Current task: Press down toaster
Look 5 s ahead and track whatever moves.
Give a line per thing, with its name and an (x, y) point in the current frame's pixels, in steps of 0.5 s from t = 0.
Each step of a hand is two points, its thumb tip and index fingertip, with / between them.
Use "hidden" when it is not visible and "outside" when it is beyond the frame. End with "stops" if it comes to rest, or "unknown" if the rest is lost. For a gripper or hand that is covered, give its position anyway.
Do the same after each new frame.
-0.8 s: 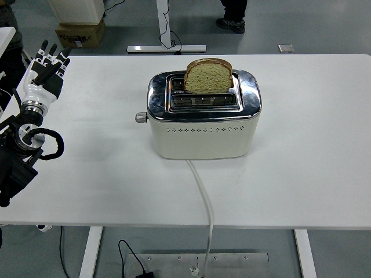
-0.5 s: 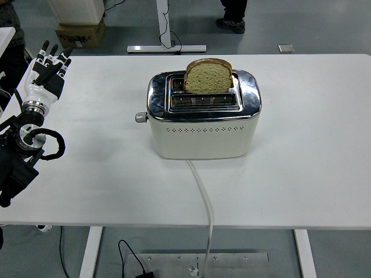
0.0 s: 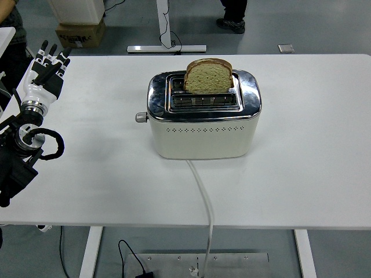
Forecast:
black and white robot hand: (70, 49)/(46, 41) (76, 40)/(50, 27) (75, 46)/(48, 26) (78, 59)/(53, 31) (80, 77)/(61, 39) (72, 96)/(67, 47) (79, 118)/(88, 64) (83, 135)/(102, 83) (98, 148)/(119, 96) (106, 155)/(129, 104) (112, 160)/(136, 110)

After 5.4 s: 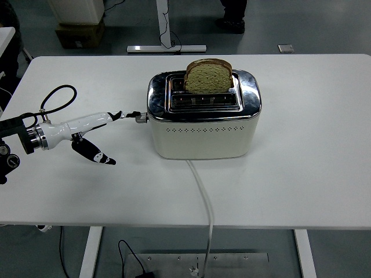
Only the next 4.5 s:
silver toaster lever: (141, 118) (143, 123) (144, 128) (145, 133) (143, 123) (142, 119) stops
slice of bread: (208, 80) (208, 86) (209, 92) (208, 95) (207, 87) (206, 81) stops
black and white robot hand: (115, 163)/(140, 114) (117, 168)/(142, 119) (119, 173)/(144, 125) (119, 178)/(143, 131) (117, 184)/(140, 137) (108, 146)/(118, 94) (89, 99)/(81, 46) (85, 76)/(62, 34) (90, 70)/(61, 46) (88, 68)/(59, 50)

